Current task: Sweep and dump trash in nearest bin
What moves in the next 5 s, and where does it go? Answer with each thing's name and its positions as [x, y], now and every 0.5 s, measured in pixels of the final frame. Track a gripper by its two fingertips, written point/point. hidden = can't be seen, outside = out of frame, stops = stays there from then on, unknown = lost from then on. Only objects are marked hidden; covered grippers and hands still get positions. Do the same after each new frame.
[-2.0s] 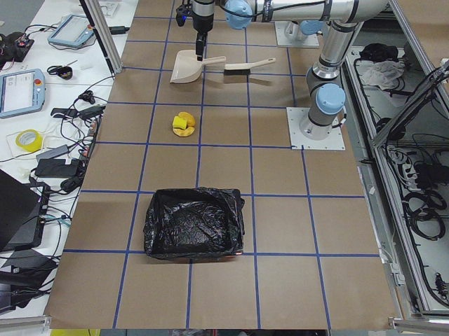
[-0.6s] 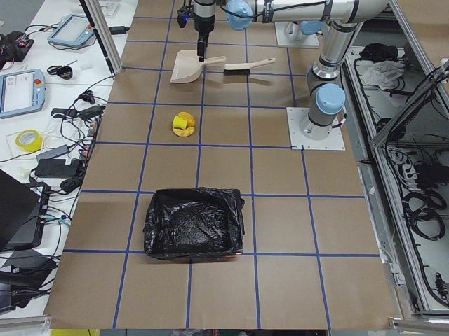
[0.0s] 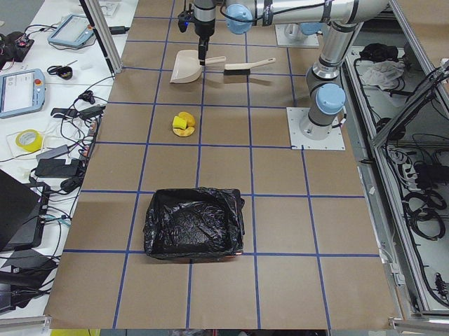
beige dustpan: [192, 66] [192, 66] [192, 66] [192, 66] [192, 66] [192, 66] [192, 66] [192, 66] [192, 66] [182, 63] [171, 60]
robot's left gripper: [203, 66]/[205, 52] [199, 67]/[202, 53] [183, 69]/[187, 55] [173, 61]/[178, 47] [178, 56]/[182, 43] [191, 60]/[196, 49] [206, 65]/[211, 54] [213, 67]/[218, 56] [215, 67]/[219, 59] [214, 62]/[216, 58] [196, 57]/[198, 53]
robot's right gripper: [221, 2]/outside [221, 3]/outside [227, 3]/outside [246, 7]/outside [258, 27]/[255, 18] [259, 51]/[255, 42] [259, 64]/[255, 54] [261, 67]/[258, 59] [263, 67]/[261, 62] stops

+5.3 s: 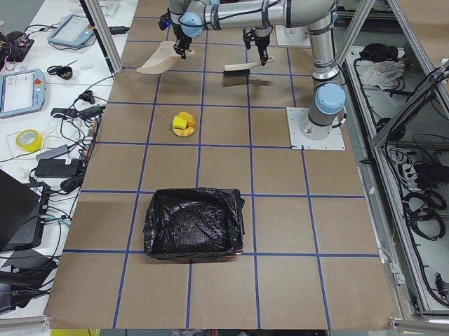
beige dustpan: [163, 58] [160, 88] [156, 118] [164, 140] [173, 149] [178, 152] [183, 155] [185, 155] [184, 153] stops
beige brush with black bristles: [244, 68] [238, 60] [232, 53] [218, 54] [207, 63] [201, 74] [195, 86] [192, 96] [194, 105] [195, 113] [195, 119]
orange oval bread roll: [187, 119] [187, 119] [187, 119] [187, 119] hidden hidden hidden hidden hidden hidden [187, 133]
robot's left gripper: [184, 60]/[187, 55] [172, 80]/[176, 76] [171, 121]/[178, 117] [178, 157]/[186, 154] [179, 169]/[187, 168] [180, 173]/[188, 173] [179, 176]/[186, 176] [177, 177]/[185, 177] [176, 174]/[183, 174] stops
robot's right gripper: [262, 66]/[261, 63] [260, 59]/[259, 56] [251, 53]/[250, 49] [237, 51]/[236, 48] [224, 61]/[224, 58] [217, 74]/[217, 71] [212, 87]/[212, 84] [212, 98]/[213, 94] [213, 108]/[214, 104] [212, 114]/[213, 111] [212, 120]/[213, 117]

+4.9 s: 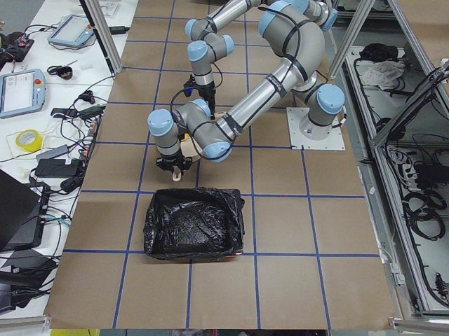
beige dustpan: [182, 152] [182, 152] [182, 152] [182, 152] [181, 150] [176, 144] [172, 138] [169, 158] [167, 185] [171, 214] [173, 238]
beige brush with black bristles: [194, 118] [196, 122] [196, 121] [196, 119] [197, 112] [199, 96] [200, 79] [211, 69] [222, 60] [229, 63] [234, 65]
yellow sponge piece: hidden [179, 141] hidden hidden hidden hidden [162, 131] [163, 153] [165, 180] [168, 208] [172, 230]
orange oval bread roll: [187, 132] [186, 138] [186, 141] [186, 143] [185, 143] [182, 137] [179, 131] hidden hidden hidden [189, 225]
curved croissant: hidden [180, 147] [181, 148] [182, 150] [182, 150] hidden hidden hidden [173, 187] [178, 216] [182, 239]
robot's left gripper: [175, 174]/[183, 173] [175, 174]/[182, 174] [175, 174]/[182, 174] [175, 174]/[182, 174] [175, 174]/[182, 173] [173, 166]/[181, 166] [173, 159]/[181, 158] [176, 178]/[184, 176] [192, 214]/[201, 210] [207, 248]/[215, 243] [198, 267]/[208, 262]
robot's right gripper: [212, 119]/[213, 116] [213, 124]/[214, 121] [214, 131]/[214, 128] [214, 131]/[214, 129] [216, 120]/[216, 117] [212, 97]/[212, 93] [218, 79]/[218, 76] [230, 66]/[230, 62] [242, 61]/[242, 57] [252, 65]/[251, 62] [252, 66]/[252, 62]

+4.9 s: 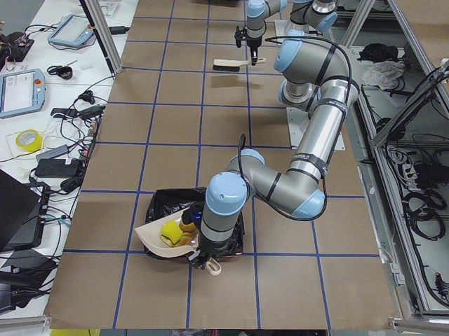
beige dustpan: [173, 238] [173, 236] [172, 233] [159, 195] [147, 157] [139, 126] [138, 103] [140, 87] [150, 78] [160, 69] [168, 64]
yellow sponge piece: [171, 232] [176, 219] [181, 206] stops
orange oval bread roll: [189, 225] hidden hidden hidden [205, 205] stops
curved croissant: [182, 239] hidden hidden hidden [190, 223] stops
robot's left gripper: [202, 267]/[211, 261] [188, 263]/[199, 261] [188, 257]/[199, 256] [176, 224]/[187, 223] [169, 176]/[179, 173] [164, 141]/[172, 138] [162, 117]/[169, 113] [166, 98]/[171, 94] [171, 83]/[175, 78] [184, 71]/[186, 66] [195, 66]/[197, 62]
robot's right gripper: [252, 66]/[252, 62] [253, 66]/[252, 63] [254, 66]/[253, 63] [253, 68]/[252, 64] [252, 68]/[251, 62] [253, 67]/[251, 59] [253, 61]/[250, 49] [240, 47]/[237, 35] [223, 18]/[220, 7] [214, 0]/outside outside

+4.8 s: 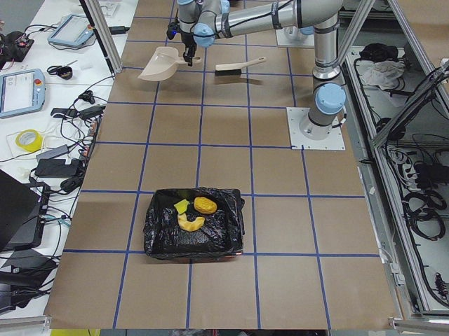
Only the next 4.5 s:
beige dustpan: [166, 64] [172, 63] [178, 62] [181, 62] stops
robot's left gripper: [190, 67]/[192, 63] [200, 64]/[201, 60] [203, 64]/[204, 60] [205, 64]/[207, 60] [208, 62]/[209, 58] [205, 61]/[208, 51] [196, 67]/[199, 55] [184, 75]/[187, 61] [189, 76]/[192, 62] [201, 72]/[204, 57]

